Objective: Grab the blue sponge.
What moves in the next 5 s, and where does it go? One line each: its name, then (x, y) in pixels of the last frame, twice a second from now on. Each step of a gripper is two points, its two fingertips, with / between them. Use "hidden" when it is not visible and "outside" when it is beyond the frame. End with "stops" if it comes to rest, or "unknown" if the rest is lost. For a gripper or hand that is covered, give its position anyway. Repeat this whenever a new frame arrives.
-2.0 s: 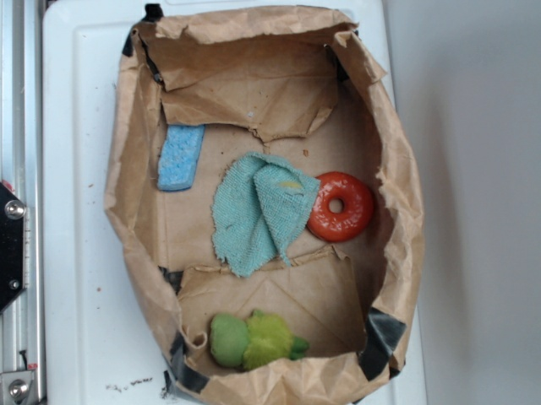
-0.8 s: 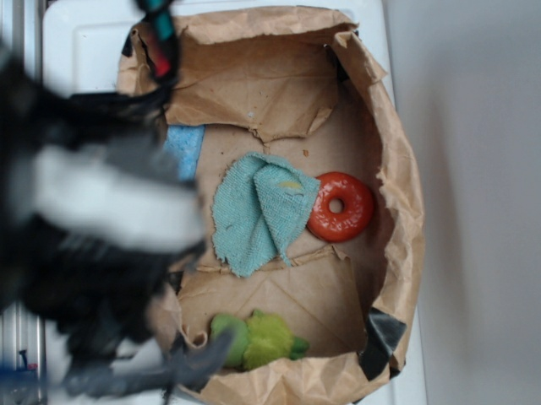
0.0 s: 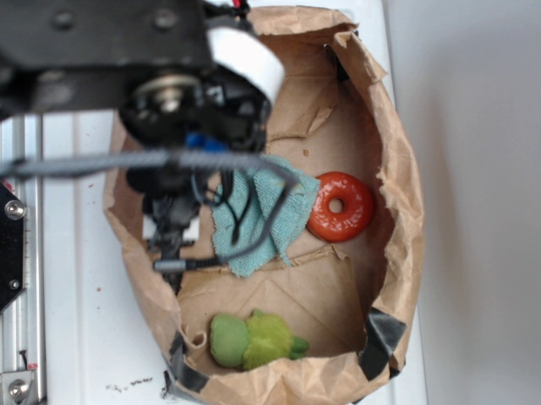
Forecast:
blue sponge: hidden hidden hidden (181, 156) (181, 156) (177, 157) (175, 159) (174, 161) (172, 165) stops
black robot gripper: (172, 152)/(172, 230) (169, 135)/(174, 206) (167, 135)/(173, 205) (169, 137)/(201, 198) (179, 137)/(223, 194) (175, 136)/(217, 190) (161, 143)/(193, 205) (159, 142)/(194, 203) (169, 137)/(205, 191) (169, 142)/(203, 193) (166, 137)/(201, 186)

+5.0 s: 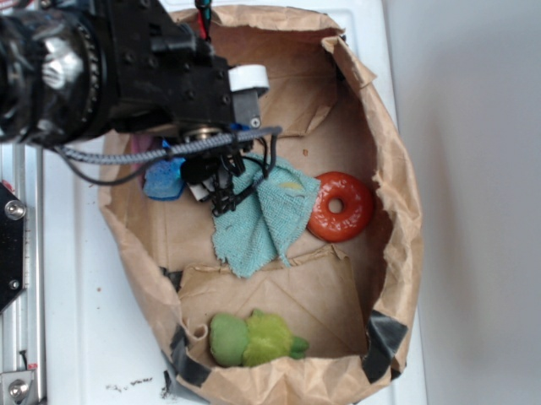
blue sponge: (170, 166) (169, 166) hidden hidden (173, 167) (175, 168) (174, 170) (173, 170) (171, 170) (171, 172) (179, 177)
black robot gripper: (166, 137)/(201, 186) (158, 136)/(191, 184) (135, 152)/(158, 201) (151, 142)/(172, 194) (166, 133)/(198, 191) (181, 129)/(209, 177) (182, 132)/(208, 179) (178, 134)/(208, 183) (178, 136)/(204, 176) (168, 143)/(188, 177) (114, 173)/(133, 218)

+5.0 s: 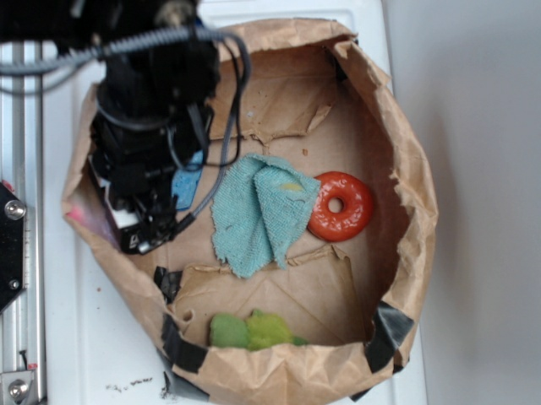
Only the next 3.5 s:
blue sponge: (179, 177) (179, 178) (179, 178) (180, 178) (186, 177) (186, 174) (180, 180) (186, 160)
black robot gripper: (114, 173)/(133, 218) (135, 163)/(158, 212) (156, 154)/(184, 206) (164, 152)/(192, 204) (174, 154)/(205, 199) (178, 155)/(206, 198) (168, 160)/(185, 194) (170, 136)/(189, 181)

